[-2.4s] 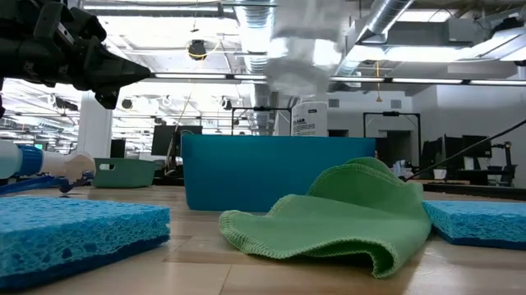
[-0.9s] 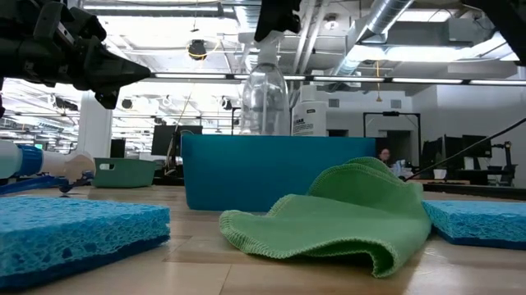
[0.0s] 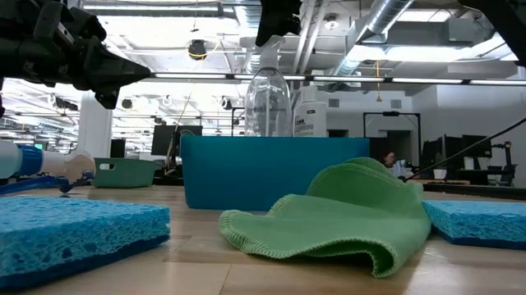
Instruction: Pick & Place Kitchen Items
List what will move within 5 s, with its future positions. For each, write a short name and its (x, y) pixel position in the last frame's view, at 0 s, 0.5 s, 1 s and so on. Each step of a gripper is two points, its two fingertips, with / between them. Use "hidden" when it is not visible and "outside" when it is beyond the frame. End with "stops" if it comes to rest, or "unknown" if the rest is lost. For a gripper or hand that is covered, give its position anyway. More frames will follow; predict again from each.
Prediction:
robot's right gripper: (264, 49)/(266, 52) (264, 47)/(266, 52) (270, 31)/(272, 36) outside outside outside outside outside outside outside outside

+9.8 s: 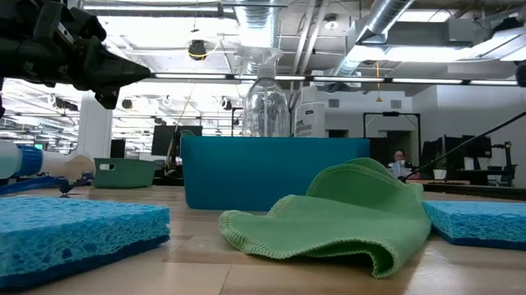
yellow cloth: hidden hidden hidden hidden hidden hidden hidden (447, 113) (413, 102) (386, 100) (351, 98)
blue sponge: (487, 223) (487, 223) (487, 223) (484, 222) (476, 219) (477, 218) stops
green cloth: (339, 218) (339, 218) (339, 218) (337, 218) (329, 217) stops
robot's right gripper: outside outside outside outside outside outside (474, 91)/(474, 91) (417, 76)/(417, 76) (402, 73)/(402, 73) (384, 81)/(384, 81) (353, 75)/(353, 75)

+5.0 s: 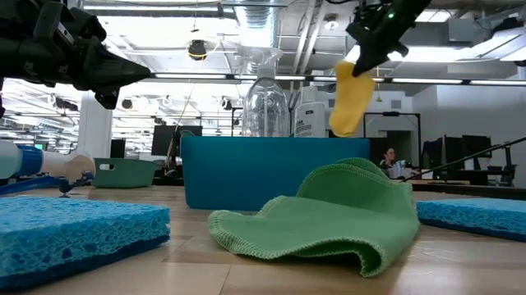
yellow cloth: (351, 98) (324, 103) (301, 104) (291, 100) (286, 109) (283, 115) (283, 118) (284, 126) (283, 134) (279, 147) (274, 154)
robot's right gripper: (353, 75)/(353, 75) (325, 85)/(325, 85) (303, 87)/(303, 87) (292, 78)/(292, 78) (285, 87)/(285, 87) (279, 92)/(279, 92) (277, 90)/(277, 90) (287, 103)/(287, 103) (286, 112)/(286, 112) (283, 130)/(283, 130) (281, 127)/(283, 127)

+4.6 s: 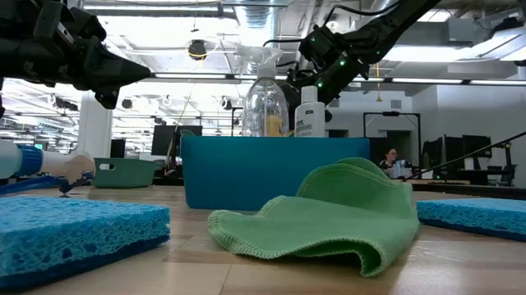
yellow cloth: (278, 149) (273, 155) (269, 161) stops
robot's right gripper: (284, 130)/(284, 130) (280, 126)/(284, 127) (275, 105)/(284, 110) (279, 72)/(286, 79) (297, 21)/(301, 32) (307, 1)/(311, 15) outside/(308, 4) outside outside outside outside

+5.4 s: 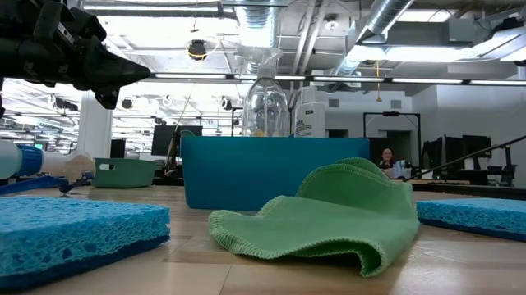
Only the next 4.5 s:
robot's right gripper: outside outside outside outside outside/(508, 43) outside/(504, 141) outside/(519, 178) outside outside outside

